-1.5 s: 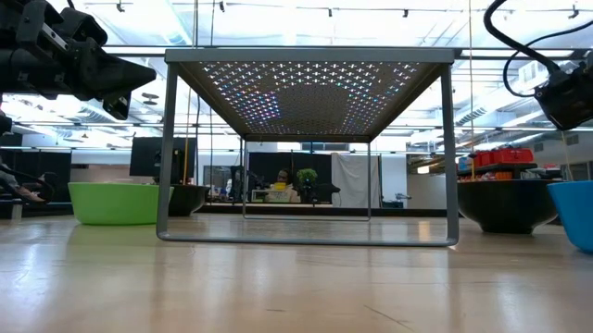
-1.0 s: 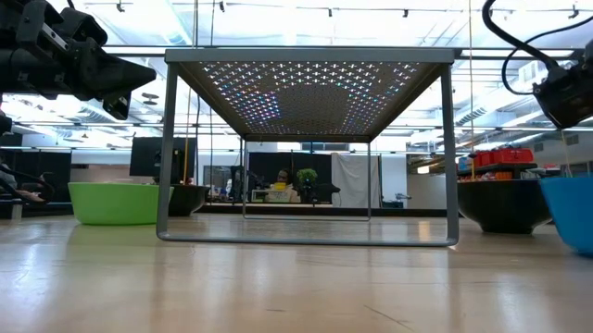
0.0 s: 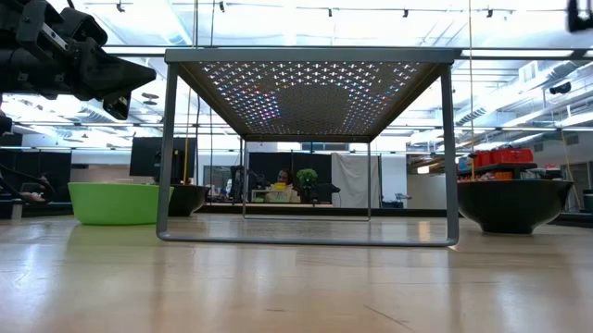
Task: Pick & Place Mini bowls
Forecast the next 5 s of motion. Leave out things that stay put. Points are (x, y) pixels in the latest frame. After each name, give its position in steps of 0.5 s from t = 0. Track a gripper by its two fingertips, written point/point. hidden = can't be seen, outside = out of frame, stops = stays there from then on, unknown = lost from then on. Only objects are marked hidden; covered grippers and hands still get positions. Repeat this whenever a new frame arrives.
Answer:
blue bowl: hidden hidden hidden hidden (320, 19) (323, 18) (324, 22) (321, 43) (320, 65) stops
robot's right gripper: outside outside outside outside (339, 31)/(339, 31) (346, 40)/(346, 40) (346, 38)/(346, 38) (348, 63)/(348, 63) (347, 82)/(347, 82) (351, 90)/(351, 90) (339, 81)/(341, 82)

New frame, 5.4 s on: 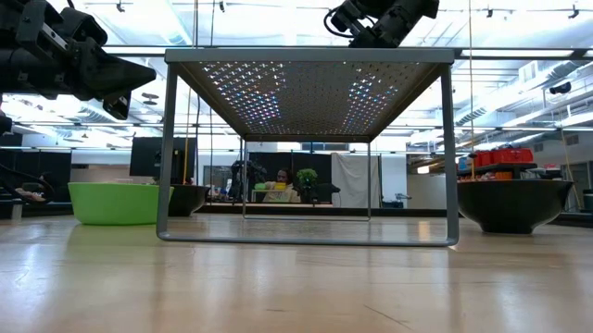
robot's right gripper: (346, 82)/(348, 85) (344, 81)/(350, 86) (330, 67)/(342, 79) (341, 52)/(347, 60) (343, 56)/(344, 58) (330, 45)/(330, 45) (326, 45)/(326, 45) (335, 66)/(335, 66) (341, 78)/(341, 78) (344, 82)/(344, 82) (344, 82)/(344, 82)

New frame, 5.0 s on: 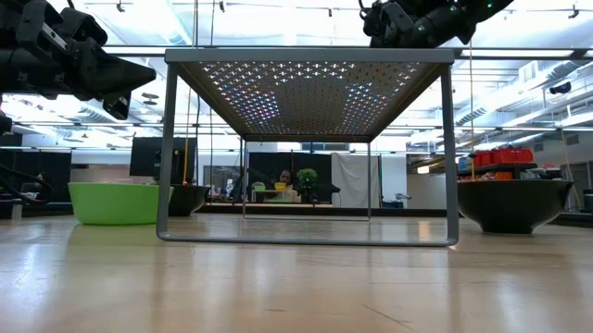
robot's right gripper: (344, 82)/(344, 82) (344, 82)/(344, 82) (330, 78)/(330, 78) (333, 88)/(333, 88) (337, 67)/(337, 67) (390, 54)/(390, 54) (456, 76)/(456, 76) (483, 92)/(483, 94) (506, 143)/(500, 151) (519, 178)/(523, 189) (519, 187)/(532, 196)

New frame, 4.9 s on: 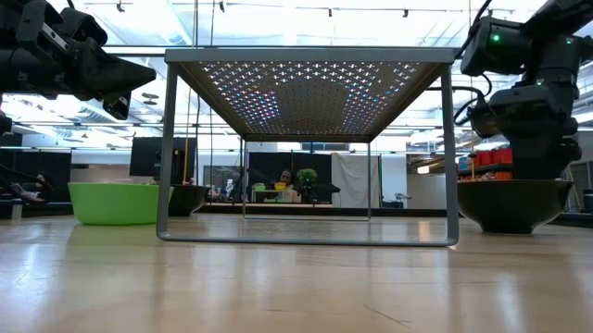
black bowl: (511, 204) (511, 204) (511, 204) (511, 204) (511, 204) (508, 204) (506, 204) (504, 200) (498, 188) (493, 176) (478, 110)
robot's right gripper: (517, 186)/(530, 196) (519, 188)/(535, 196) (515, 189)/(533, 196) (514, 189)/(533, 196) (519, 190)/(531, 195) (523, 191)/(529, 193) (525, 191)/(526, 192) (524, 191)/(524, 192) (519, 181)/(519, 181) (522, 167)/(522, 167) (499, 101)/(499, 101)

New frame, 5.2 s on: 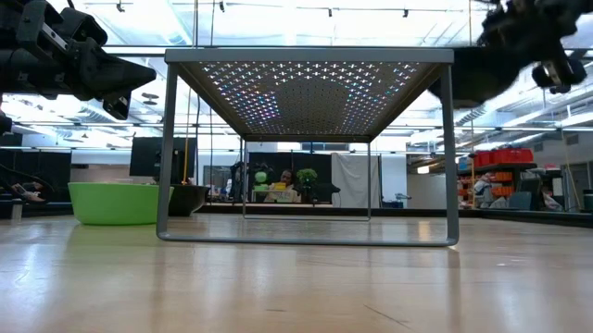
black bowl: (471, 76) (443, 17) (399, 4) (367, 1) (342, 1) (335, 7) (330, 14) (326, 19) (322, 5) (321, 3) (316, 0)
robot's right gripper: (496, 77)/(496, 77) (469, 29)/(469, 29) (428, 12)/(428, 12) outside (371, 2)/(371, 2) (377, 28)/(377, 28) (359, 40)/(359, 40) (359, 44)/(359, 44) (350, 14)/(350, 14) (350, 13)/(350, 13) outside

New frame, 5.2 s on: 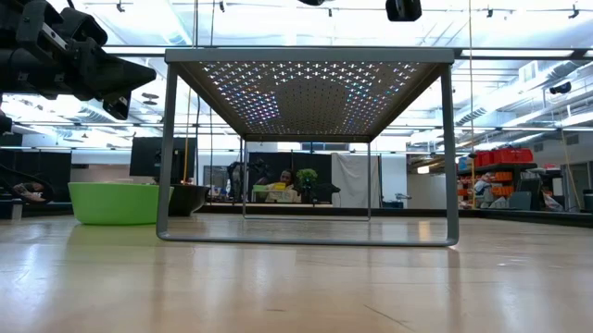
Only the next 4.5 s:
black bowl: (313, 0) hidden hidden hidden (318, 13) (326, 36) (325, 41) (320, 35) (315, 30) (315, 30)
robot's right gripper: outside outside outside outside (344, 32)/(344, 32) (349, 54)/(349, 54) (349, 60)/(349, 60) (345, 56)/(345, 56) stops

